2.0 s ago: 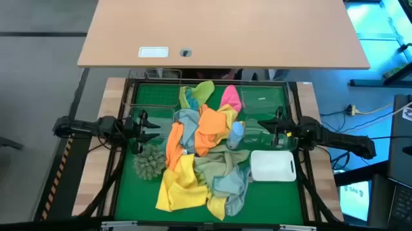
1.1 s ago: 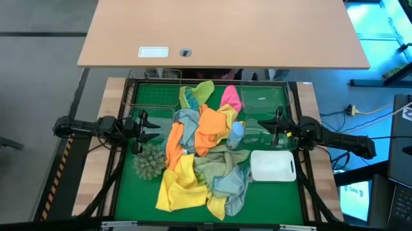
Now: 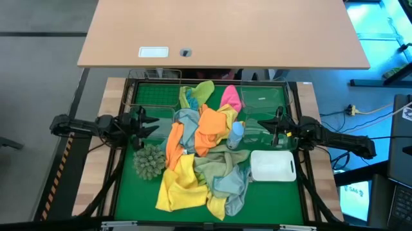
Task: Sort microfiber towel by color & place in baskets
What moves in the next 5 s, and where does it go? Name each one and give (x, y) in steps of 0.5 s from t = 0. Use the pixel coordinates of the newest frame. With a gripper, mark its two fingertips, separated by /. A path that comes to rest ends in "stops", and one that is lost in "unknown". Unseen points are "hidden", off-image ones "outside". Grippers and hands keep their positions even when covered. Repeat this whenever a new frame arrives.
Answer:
orange microfiber towel: (174, 146) (174, 146) (174, 146) (174, 146) (174, 146) (174, 146) (174, 146) (174, 146) (174, 147) (176, 146) (180, 138)
robot's left gripper: (160, 120)/(160, 127) (170, 125)/(171, 131) (172, 129)/(173, 134) (171, 126)/(172, 131) (173, 131)/(173, 136) (170, 140)/(170, 145) (176, 143)/(175, 149) (175, 137)/(174, 143) (177, 138)/(177, 143) (178, 137)/(178, 137) (179, 123)/(179, 123)

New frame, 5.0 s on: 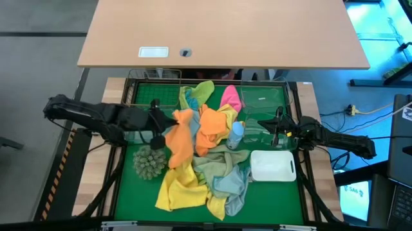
orange microfiber towel: (180, 138) (188, 150) (192, 157) (193, 157) (196, 155) (197, 153) (198, 151) (200, 149) stops
teal microfiber towel: hidden (179, 148) (185, 152) (186, 152) hidden hidden hidden hidden hidden hidden hidden
robot's left gripper: (179, 123)/(179, 123) (182, 139)/(182, 139) (190, 148)/(190, 148) (192, 147)/(192, 147) (196, 139)/(196, 139) (198, 136)/(198, 136) (198, 134)/(198, 134) (201, 133)/(201, 133) stops
robot's right gripper: (258, 122)/(258, 122) (258, 122)/(258, 122) (260, 121)/(260, 121) (270, 120)/(270, 118) (269, 119)/(268, 109) (233, 115)/(232, 106) (215, 128)/(213, 120) (211, 132)/(209, 123) (211, 132)/(209, 123) (210, 130)/(209, 124) (210, 127)/(210, 127)

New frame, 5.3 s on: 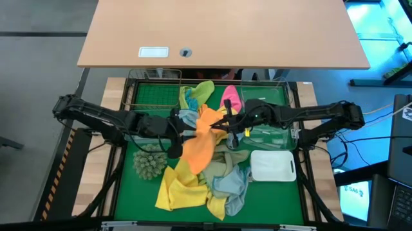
orange microfiber towel: (200, 145) (199, 144) (209, 133) (230, 94) (251, 71) (255, 80) (258, 89) (263, 92) (261, 94) (258, 96) (258, 99)
teal microfiber towel: hidden hidden (198, 144) (206, 143) stops
robot's right gripper: (210, 127)/(210, 127) (210, 126)/(210, 126) (217, 113)/(217, 113) (240, 60)/(240, 60) (265, 49)/(265, 49) (278, 58)/(278, 58) (269, 66)/(269, 66) (280, 68)/(280, 68) (264, 81)/(264, 81) (260, 84)/(261, 83) (263, 85)/(266, 81)

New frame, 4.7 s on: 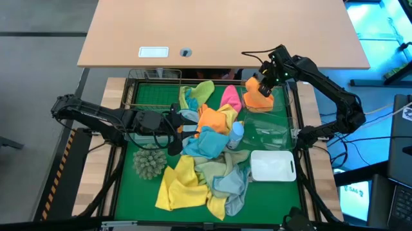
orange microfiber towel: (210, 123) (210, 123) (210, 123) (210, 123) (210, 123) (210, 123) (210, 122) (209, 119) (208, 111) (212, 103) (211, 108)
robot's left gripper: (198, 124)/(198, 132) (196, 125)/(197, 133) (196, 123)/(197, 130) (197, 127)/(197, 133) (199, 128)/(199, 134) (200, 129)/(200, 135) (200, 132)/(200, 133) (200, 122)/(200, 122) (203, 100)/(203, 100) (207, 86)/(207, 87) (209, 89)/(209, 89)
robot's right gripper: (260, 85)/(261, 83) (264, 85)/(266, 81) (264, 85)/(266, 81) (264, 85)/(266, 81) (264, 85)/(266, 81) (263, 85)/(266, 82) (263, 85)/(266, 81) (263, 85)/(265, 81) (257, 75)/(259, 71) (239, 78)/(240, 73) (216, 88)/(217, 81)

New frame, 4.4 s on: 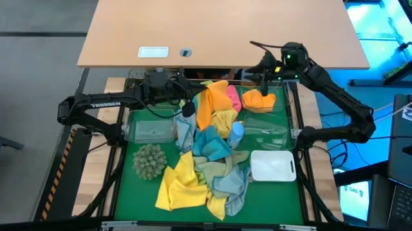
orange microfiber towel: (212, 102) (211, 107) (210, 112) (209, 114) (210, 111) (210, 110) (213, 108) (233, 95) (258, 89) (263, 89) (263, 91)
robot's left gripper: (207, 87)/(207, 87) (209, 89)/(209, 89) (210, 93)/(210, 93) (208, 96)/(208, 96) (209, 94)/(209, 94) (209, 93)/(209, 93) (209, 92)/(210, 93) (208, 89)/(209, 95) stops
robot's right gripper: (243, 78)/(244, 72) (220, 86)/(220, 80) (210, 91)/(211, 85) (214, 93)/(215, 87) (213, 96)/(213, 90) (210, 97)/(210, 91) (212, 94)/(212, 93) (236, 78)/(236, 78) (262, 69)/(262, 69) (263, 77)/(263, 77) (267, 70)/(267, 70)

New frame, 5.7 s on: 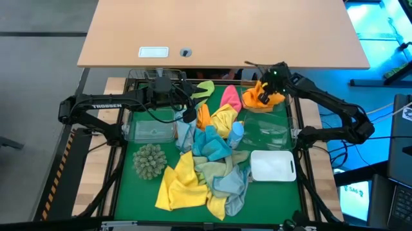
teal microfiber towel: (211, 144) (211, 144) (211, 144) (211, 144) (211, 144) (211, 144) (211, 144) (209, 141) (206, 136) (201, 118) (198, 96)
robot's left gripper: (207, 91)/(209, 97) (207, 94)/(208, 100) (202, 102)/(203, 107) (191, 126)/(191, 131) (190, 139)/(189, 144) (191, 143)/(191, 151) (195, 144)/(196, 153) (196, 145)/(196, 145) (201, 130)/(201, 130) (198, 97)/(198, 97) (172, 53)/(172, 53)
robot's right gripper: (262, 86)/(262, 86) (262, 94)/(263, 94) (262, 95)/(266, 91) (267, 94)/(272, 88) (269, 91)/(274, 84) (270, 93)/(274, 86) stops

